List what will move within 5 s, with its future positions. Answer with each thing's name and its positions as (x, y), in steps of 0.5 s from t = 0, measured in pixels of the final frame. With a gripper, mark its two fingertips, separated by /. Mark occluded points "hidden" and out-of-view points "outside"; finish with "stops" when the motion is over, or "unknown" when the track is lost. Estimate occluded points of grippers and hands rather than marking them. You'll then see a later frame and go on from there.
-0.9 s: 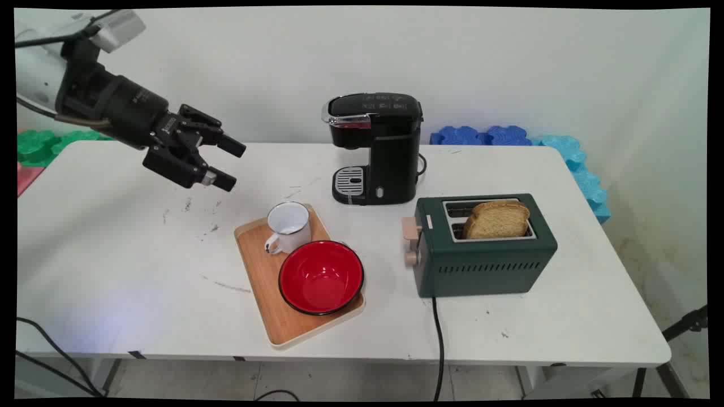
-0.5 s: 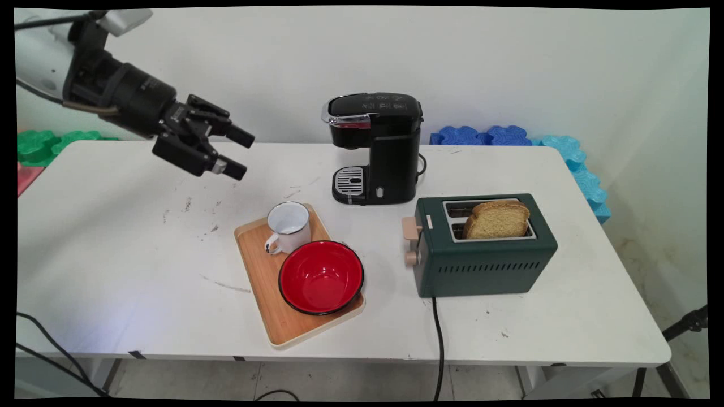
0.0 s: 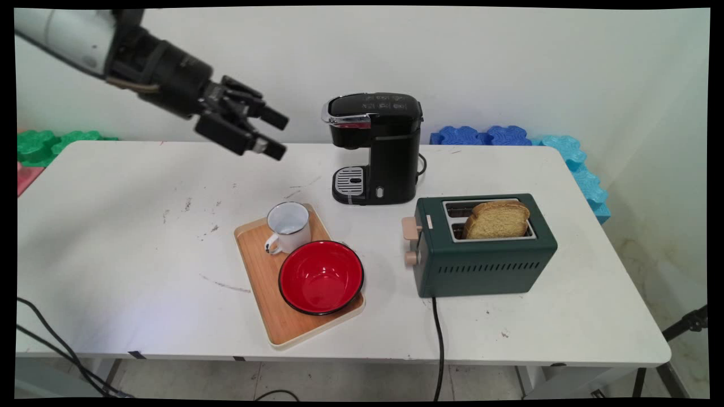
beige toaster lever: (411, 228) (411, 228) (411, 228) (411, 228) (411, 228) (411, 228) (411, 229) (411, 231) (411, 236) (410, 240) (409, 243)
black robot gripper: (286, 123)/(283, 154) (339, 122)/(340, 154) (371, 147)/(376, 180) (397, 180)/(397, 195) (408, 203)/(404, 209) (415, 213)/(409, 219) (416, 219)/(411, 224) (417, 223)/(412, 228) (416, 228)/(411, 233) (415, 231)/(409, 237) (414, 235)/(408, 241)

